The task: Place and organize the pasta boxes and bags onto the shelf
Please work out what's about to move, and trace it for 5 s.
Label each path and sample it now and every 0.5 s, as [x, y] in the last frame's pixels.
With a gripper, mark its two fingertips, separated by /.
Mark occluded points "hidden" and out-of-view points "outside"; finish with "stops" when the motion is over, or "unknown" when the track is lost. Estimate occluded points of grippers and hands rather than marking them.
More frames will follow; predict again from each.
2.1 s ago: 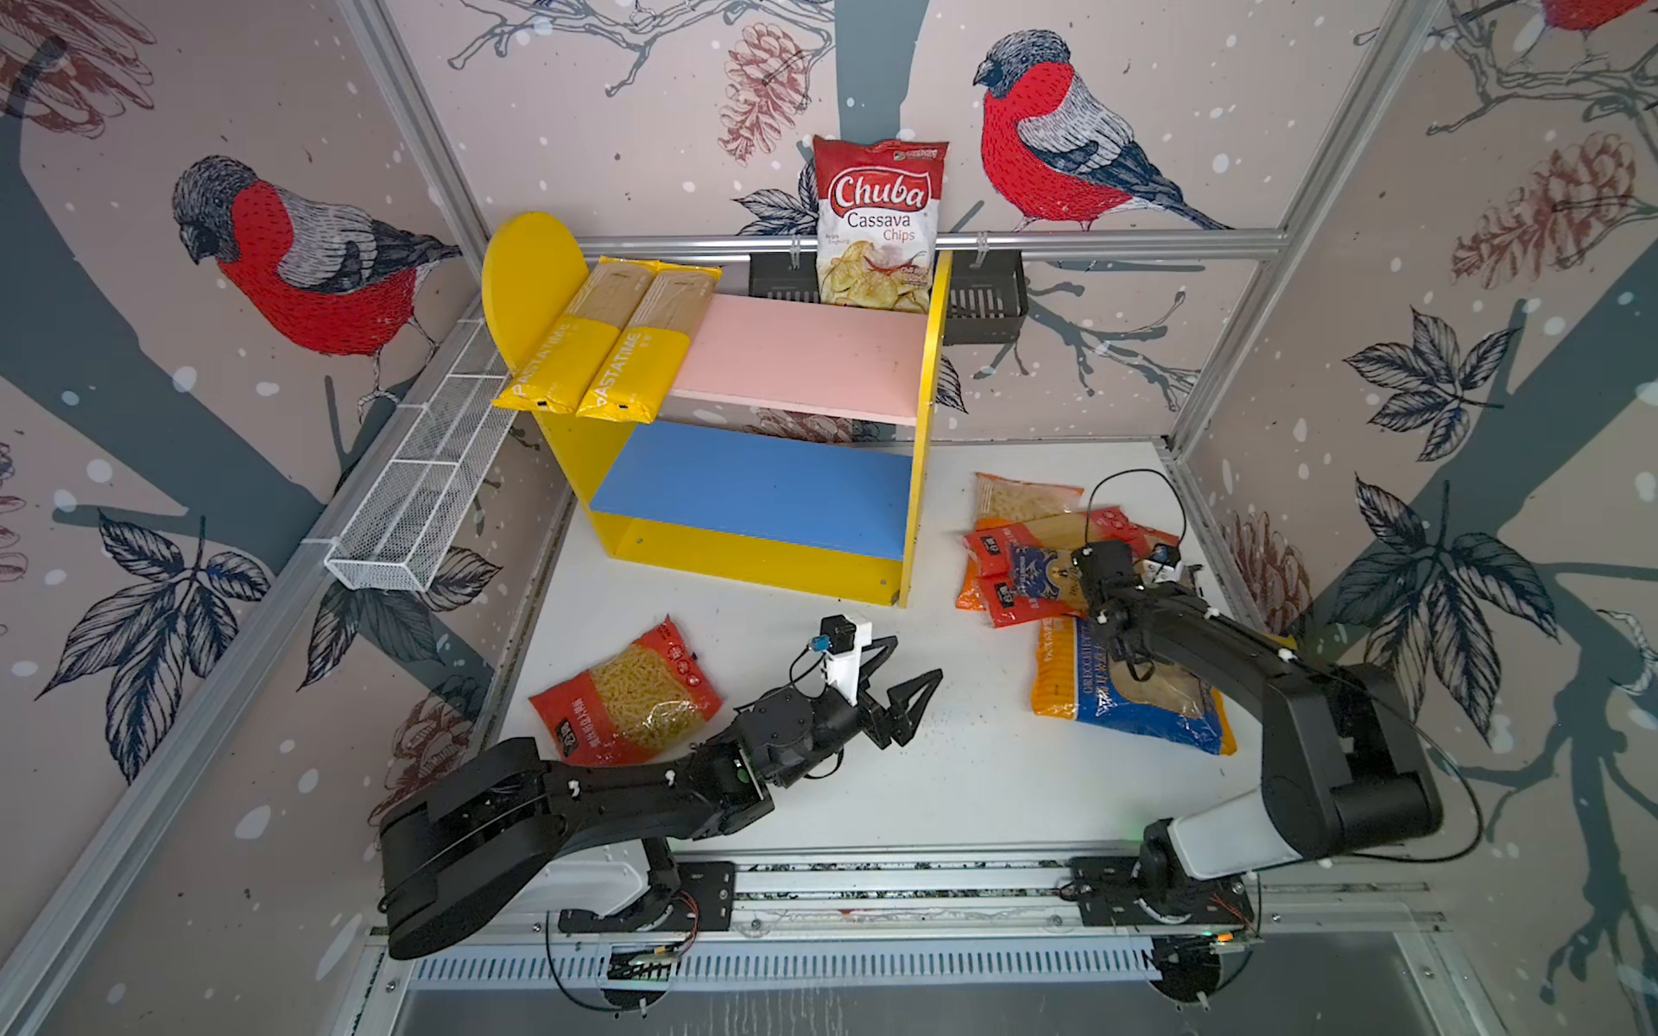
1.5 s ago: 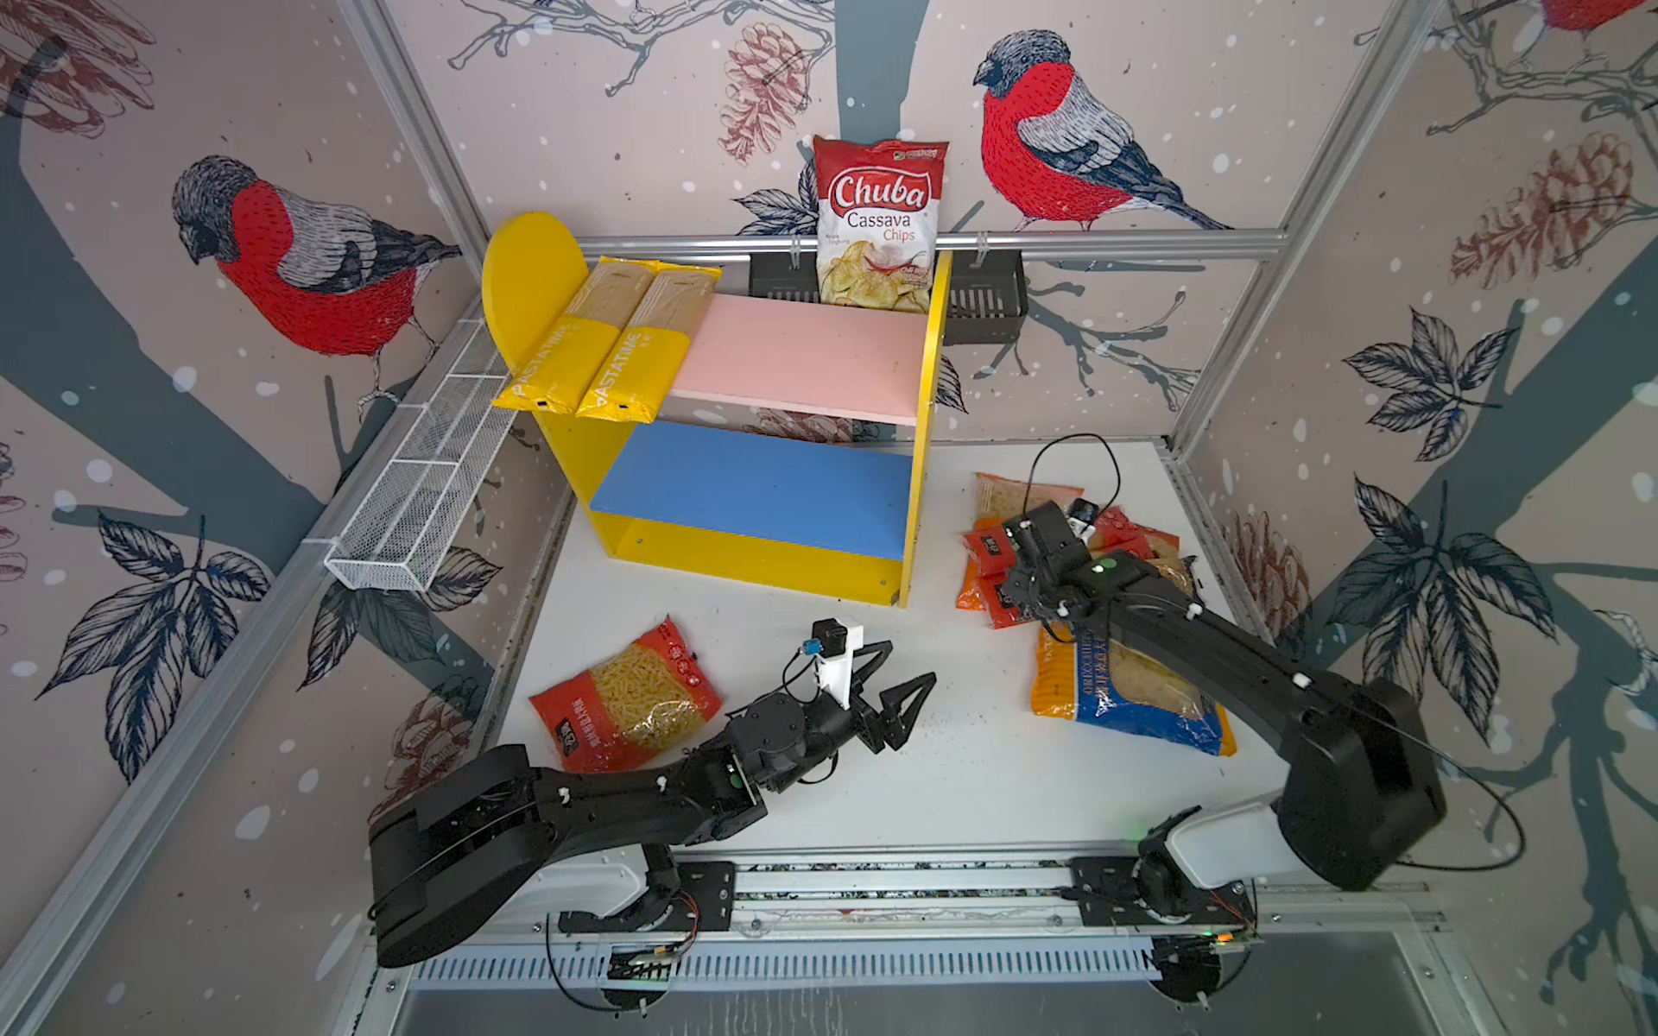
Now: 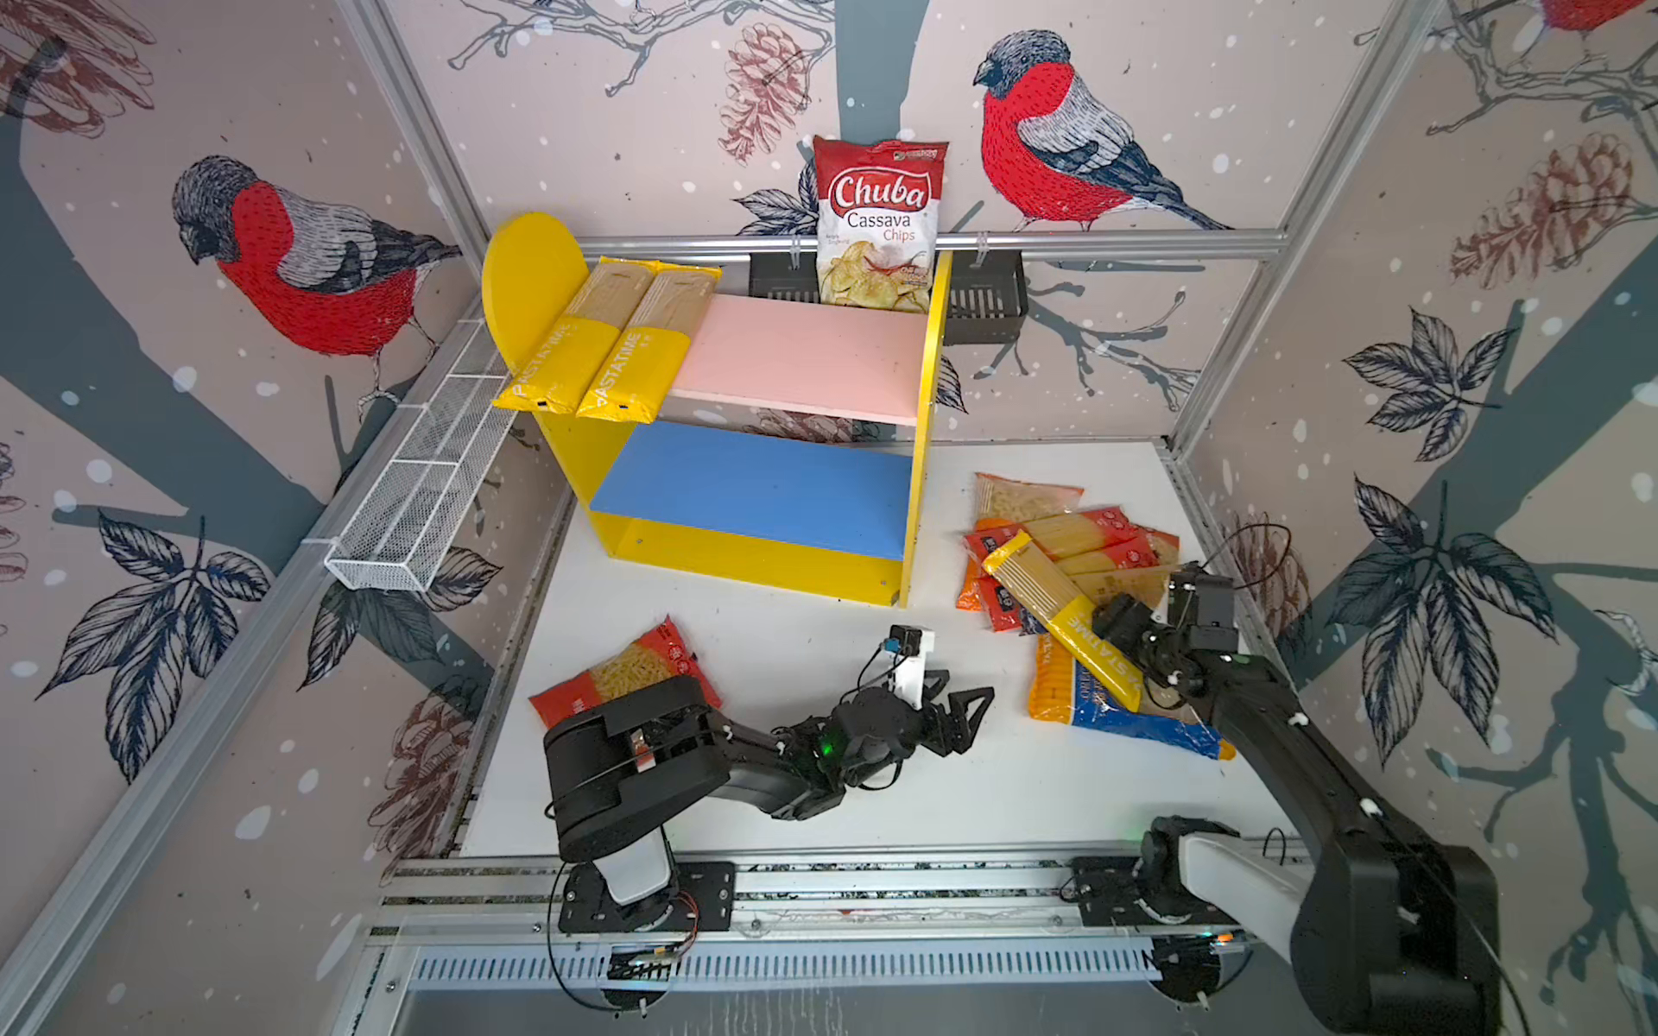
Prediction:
yellow spaghetti bag: [1065, 619] [992, 663] [959, 689] [946, 693] [933, 697] [922, 699] [913, 706] [914, 693] [897, 670] [876, 645] [856, 621]
robot's left gripper: [950, 674]/[991, 691] [924, 668]/[963, 677] [914, 675]/[951, 681] [910, 695]/[948, 694] [875, 701]/[909, 694] [889, 699]/[913, 694] [890, 706]/[900, 701] [879, 675]/[895, 669] [837, 631]/[865, 631] [839, 603]/[860, 611] [856, 583]/[862, 588]
robot's right gripper: [1096, 613]/[1134, 644] [1032, 626]/[1067, 651] [1004, 646]/[1040, 662] [977, 680]/[1004, 693] [951, 685]/[972, 698] [932, 681]/[951, 692] [924, 695]/[928, 697] [923, 689]/[925, 690] [919, 659]/[921, 659] [884, 632]/[885, 630] [872, 627]/[873, 625]

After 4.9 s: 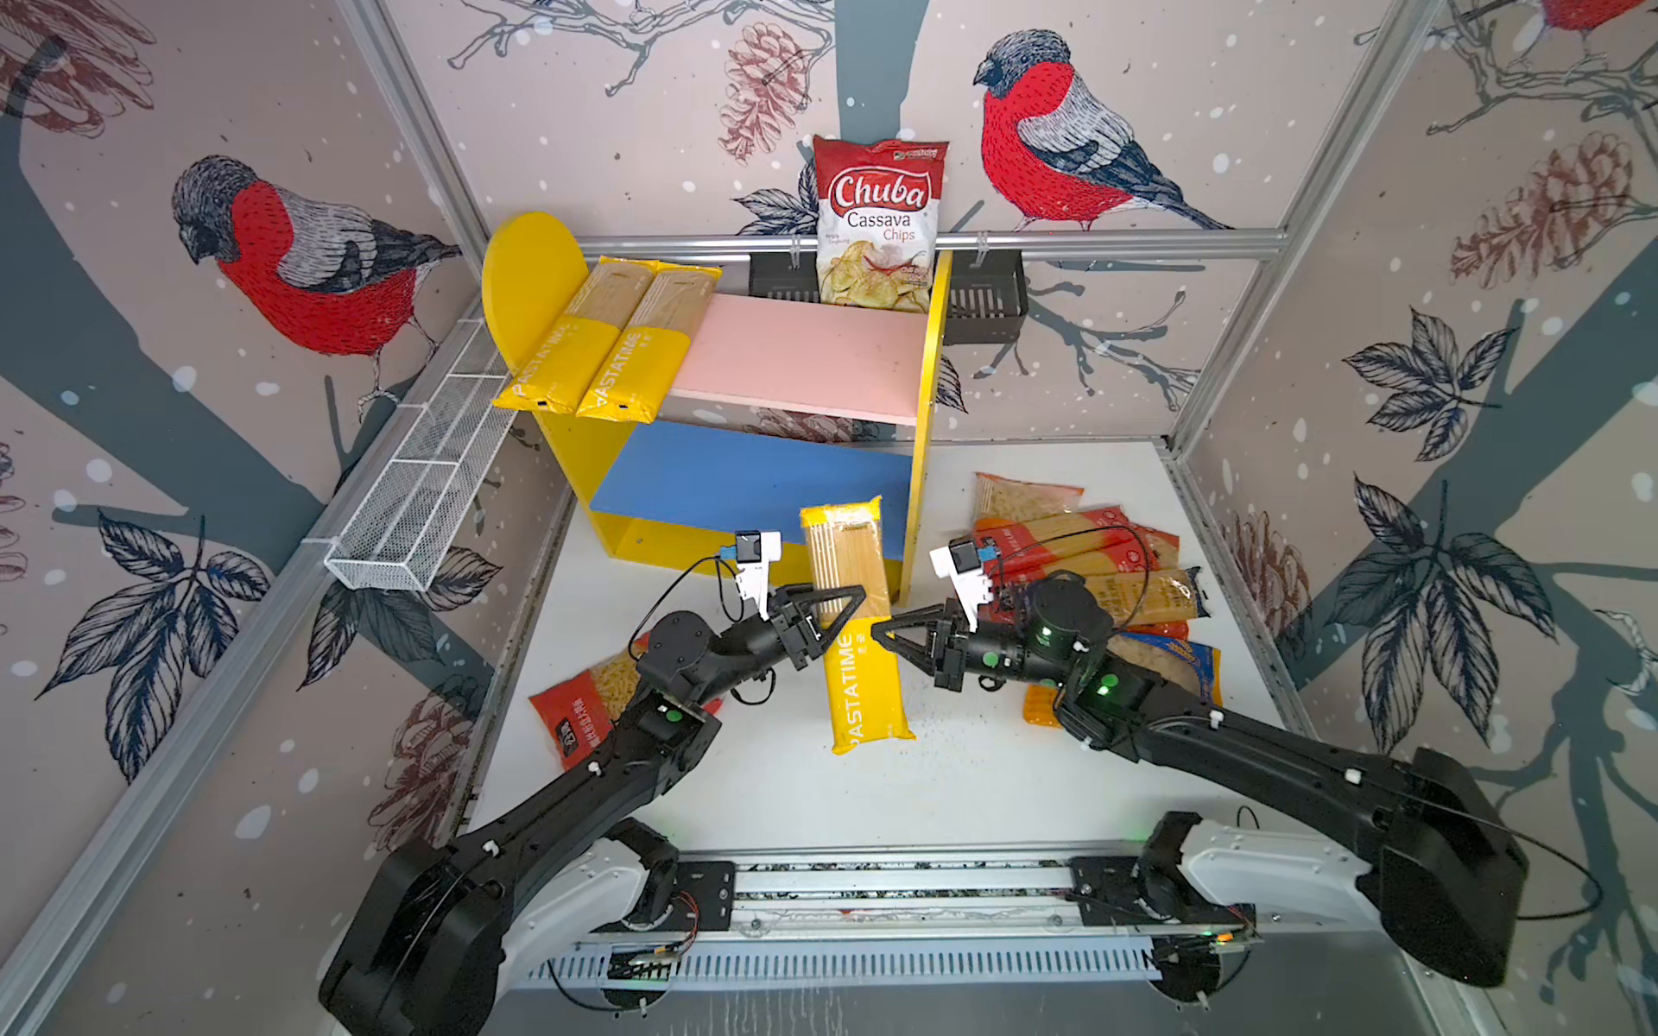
yellow spaghetti bag: [858, 624] [857, 606] [853, 573] [846, 528] [831, 472] [823, 458] [822, 443] [777, 389] [721, 348] stops
robot's left gripper: [855, 585]/[862, 591] [859, 568]/[865, 572] [861, 539]/[865, 543] [824, 551]/[840, 567] [811, 578]/[823, 588] [800, 551]/[807, 555] [802, 533]/[805, 534] [777, 465]/[782, 461] [701, 393]/[704, 383] [688, 400]/[697, 375] [699, 425]/[701, 409]
robot's right gripper: [873, 629]/[873, 628] [870, 621]/[876, 611] [860, 633]/[861, 629] [842, 592]/[845, 587] [818, 534]/[822, 530] [804, 522]/[807, 519] [805, 512]/[812, 507] [849, 535]/[858, 528] [850, 570]/[862, 569] [833, 585]/[845, 584] [822, 588]/[835, 586]

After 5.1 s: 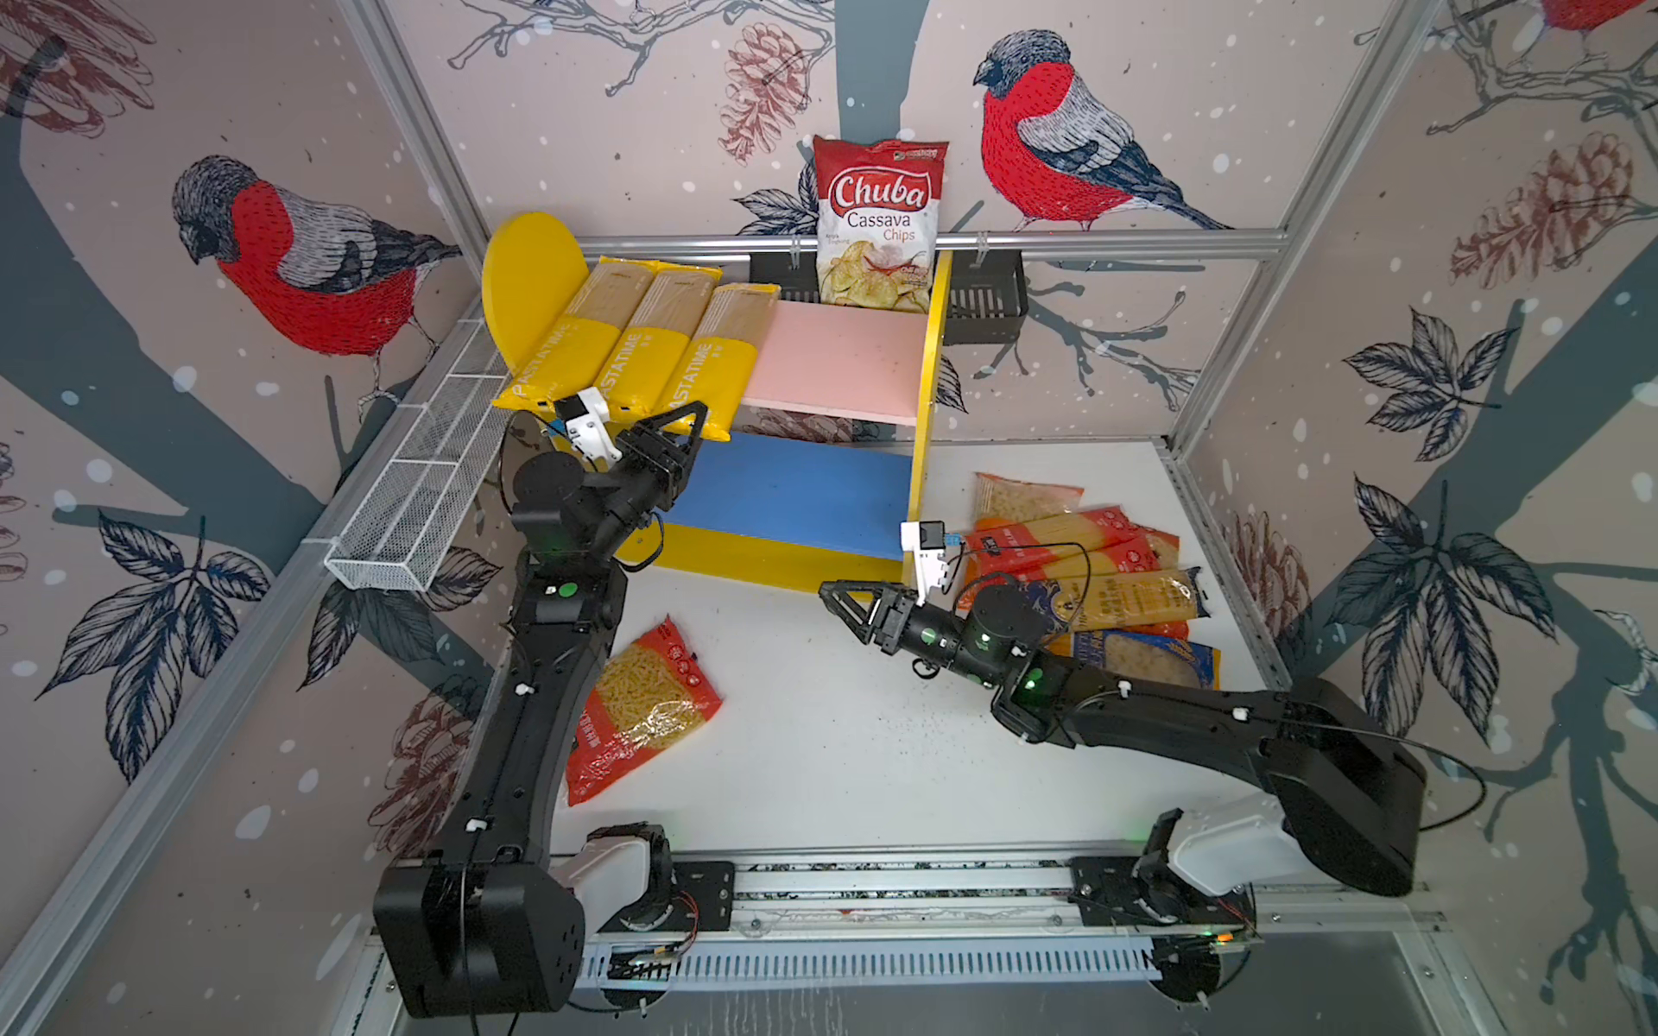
navy and gold spaghetti bag: [1101, 601] [1101, 601] [1101, 601] [1101, 601] [1101, 601] [1101, 601] [1101, 601] [1101, 601] [1090, 602] [1056, 619] [1037, 637]
robot's left gripper: [701, 419]/[703, 406] [700, 404]/[701, 394] [696, 412]/[697, 388] [706, 467]/[718, 441] [791, 605]/[824, 599] [871, 654]/[912, 663] [898, 660]/[938, 671] [898, 659]/[938, 671] [896, 662]/[936, 672] [897, 666]/[936, 676] [898, 675]/[935, 682]
robot's right gripper: [822, 588]/[835, 586] [825, 589]/[838, 586] [829, 593]/[843, 591] [845, 594]/[861, 591] [937, 559]/[960, 567] [1041, 580]/[1069, 599] [1123, 605]/[1147, 636] [1121, 591]/[1135, 621] [1116, 593]/[1119, 600] [1070, 595]/[1071, 599] [1029, 615]/[1033, 624]

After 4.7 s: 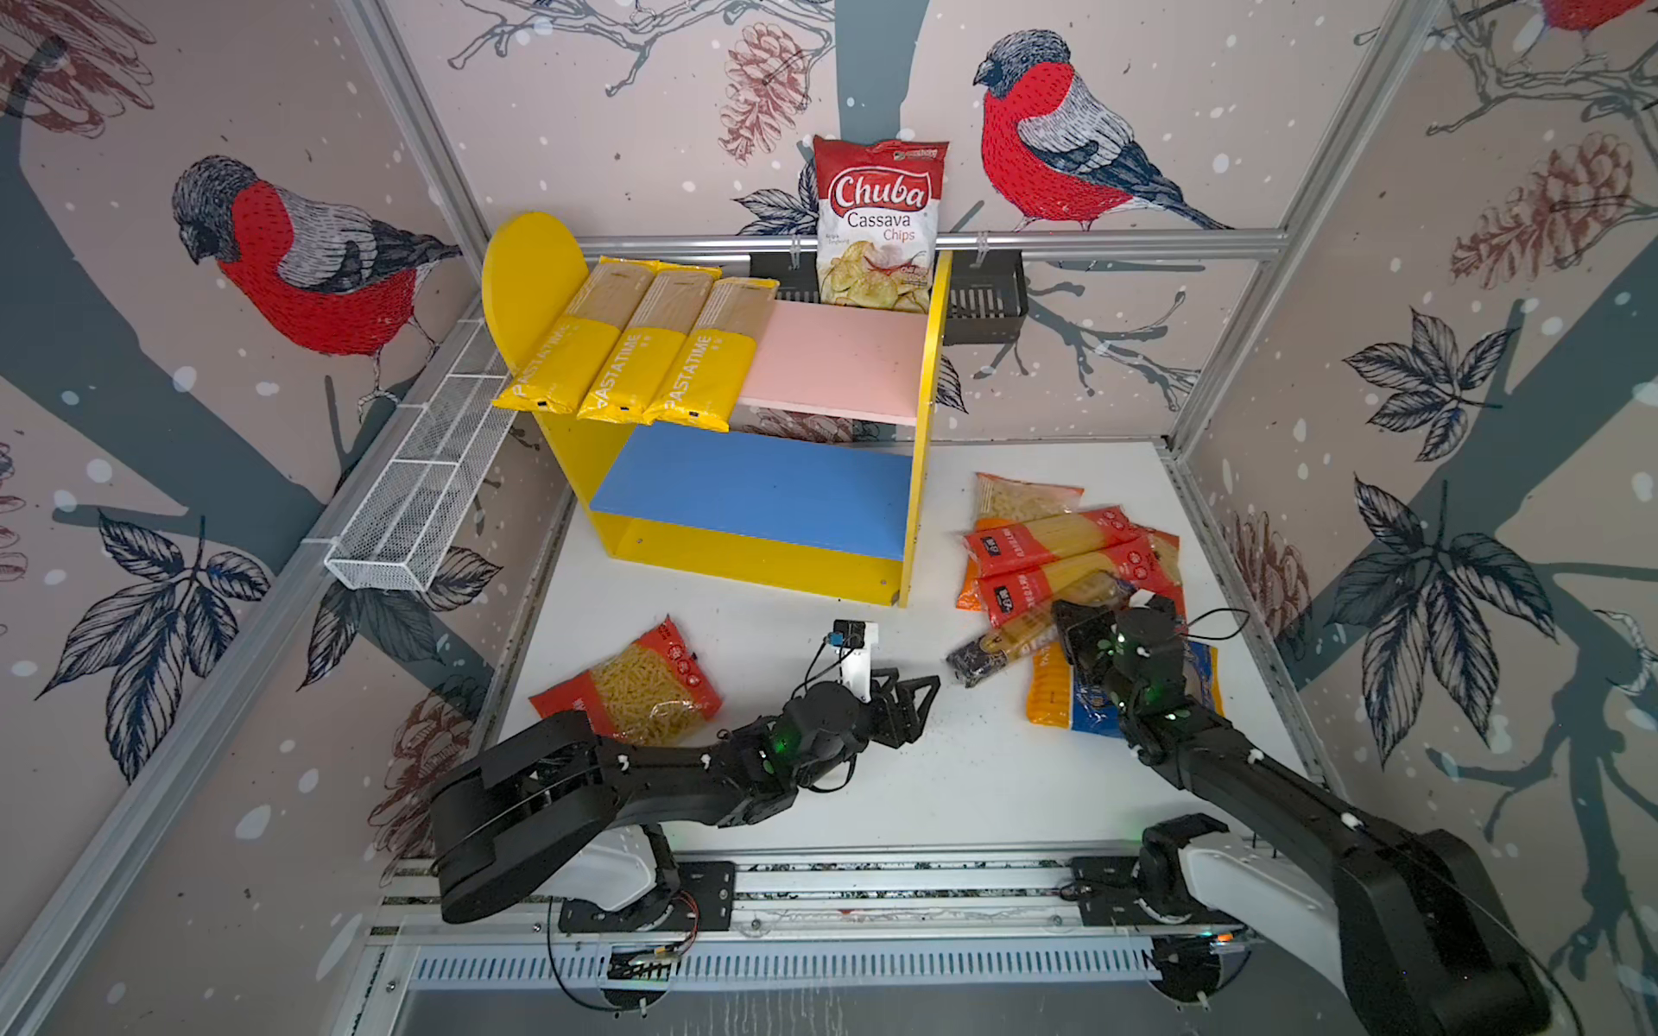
navy and gold spaghetti bag: [1039, 629] [1036, 642] [1041, 637] [1028, 642] [934, 672] [886, 688] [869, 696] [855, 702] stops
robot's left gripper: [899, 673]/[937, 681] [899, 678]/[937, 685] [908, 684]/[944, 691] [899, 693]/[934, 698] [868, 692]/[904, 694] [848, 710]/[881, 704] [824, 721]/[856, 704] [806, 681]/[836, 663] [823, 727]/[849, 710] [828, 728]/[838, 720] [816, 708]/[830, 696]
robot's right gripper: [1057, 603]/[1058, 609] [1041, 589]/[1053, 605] [1117, 571]/[1161, 606] [1084, 594]/[1118, 619] [972, 668]/[1008, 679] [944, 649]/[980, 654] [910, 691]/[939, 690] [893, 716]/[923, 714] [882, 699]/[906, 697] [853, 707]/[862, 706] [857, 707]/[859, 707]

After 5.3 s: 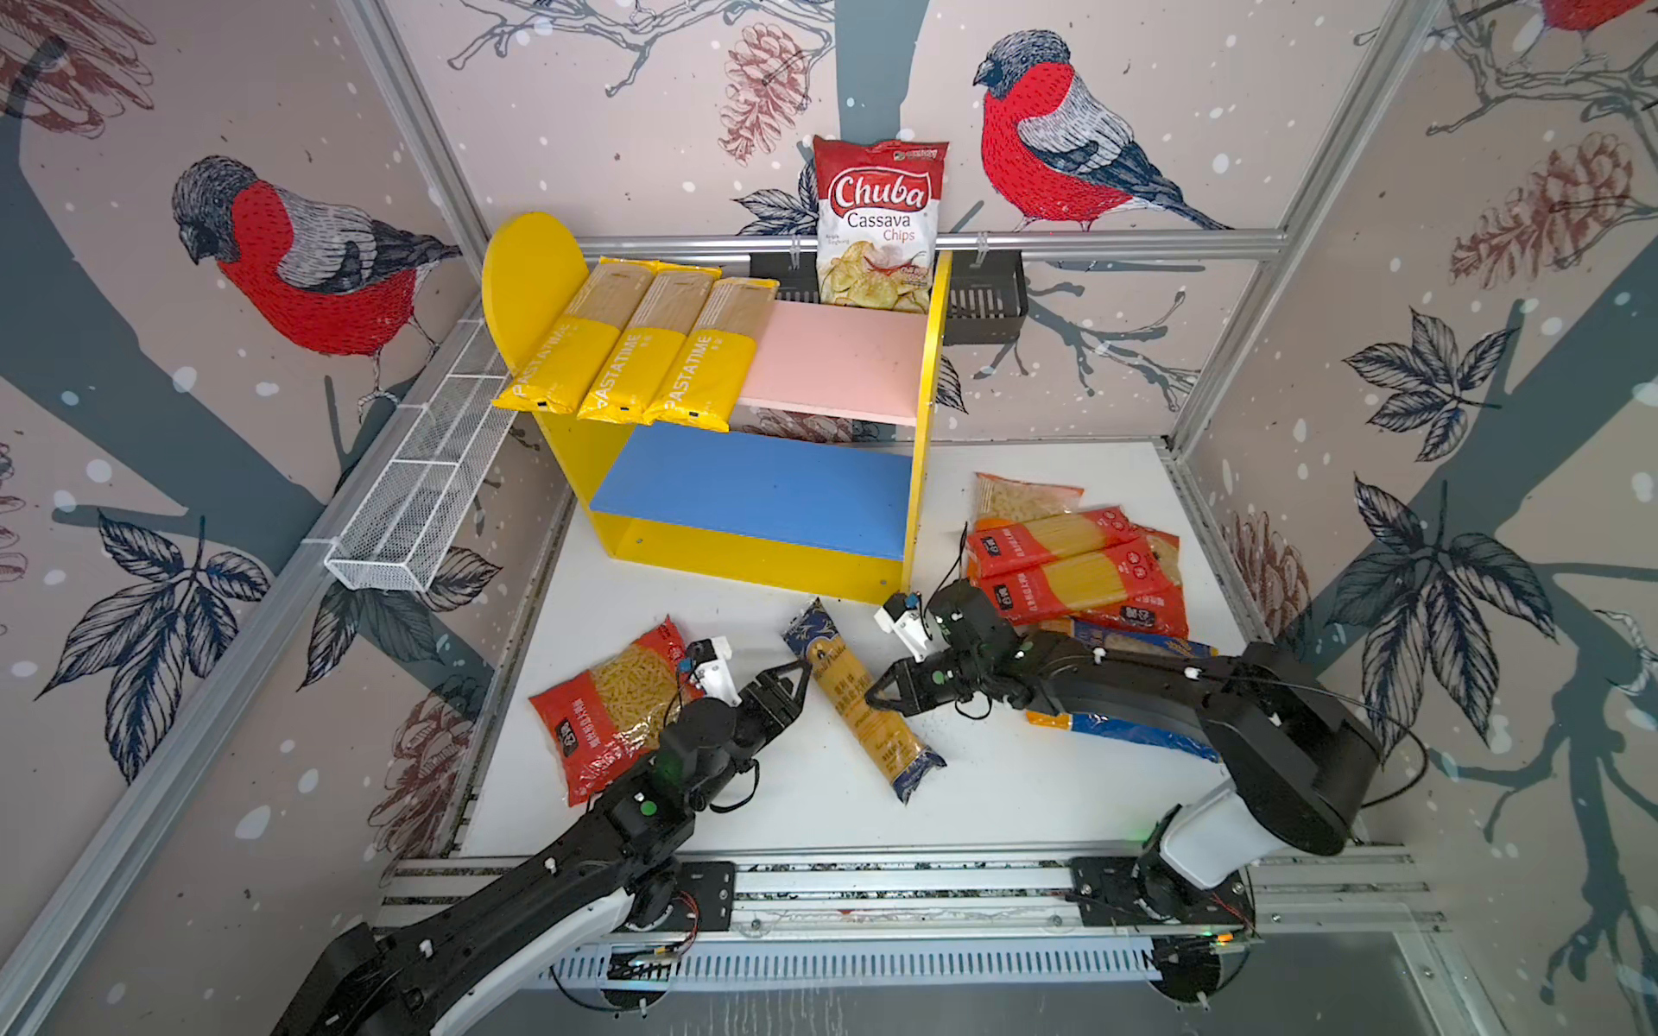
navy and gold spaghetti bag: [865, 699] [863, 662] [862, 625] [859, 595] [859, 584] [859, 560] [858, 530] [839, 472] [818, 376] [788, 363] [788, 352]
robot's left gripper: [790, 679]/[808, 663] [793, 634]/[821, 623] [816, 602]/[842, 601] [839, 578]/[856, 584] [851, 563]/[857, 566] [853, 534]/[857, 536] [857, 510]/[861, 513] [816, 476]/[827, 481] [753, 501]/[774, 503] [737, 520]/[763, 521] [741, 533]/[765, 533]
robot's right gripper: [867, 698]/[869, 697] [882, 643]/[884, 642] [883, 620]/[884, 619] [874, 612]/[875, 611] [875, 602]/[877, 600] [879, 626]/[887, 612] [877, 632]/[881, 624] [863, 586]/[864, 582] [809, 443]/[812, 446] [773, 415]/[780, 427] [771, 400]/[776, 407]

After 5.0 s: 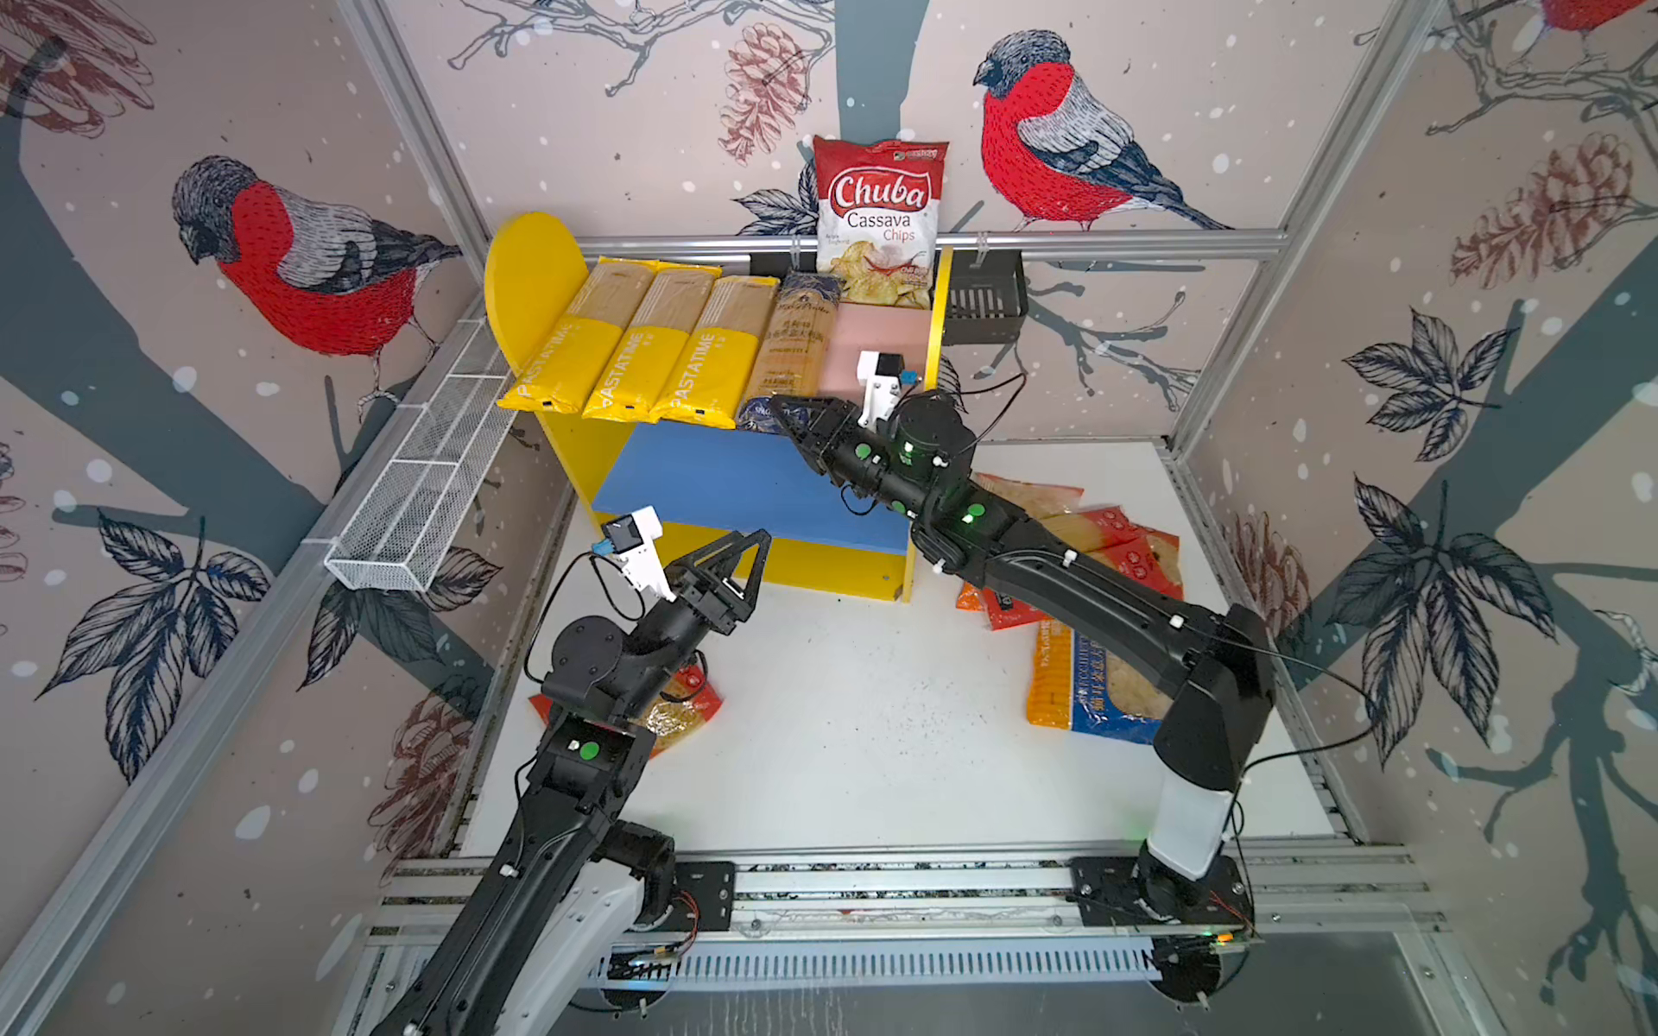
red spaghetti bag: [1073, 583] [1073, 583] [1073, 583] [1073, 583] [1073, 583] [1073, 583] [1067, 583] [1047, 606] [999, 628] [961, 645] [961, 645]
robot's left gripper: [741, 533]/[765, 533] [745, 538]/[768, 536] [755, 563]/[778, 562] [822, 638]/[859, 649] [889, 649]/[931, 663] [886, 651]/[928, 664] [880, 653]/[921, 665] [877, 659]/[917, 671] [846, 660]/[885, 660] [874, 700]/[915, 706] [884, 705]/[923, 707]
robot's right gripper: [771, 400]/[776, 407] [766, 400]/[770, 406] [771, 452]/[787, 467] [908, 600]/[928, 609] [1097, 584]/[1115, 612] [1097, 591]/[1107, 616] [1085, 585]/[1087, 594] [1065, 595]/[1066, 598] [974, 609]/[983, 624] [1046, 581]/[1078, 604] [999, 604]/[1032, 618]

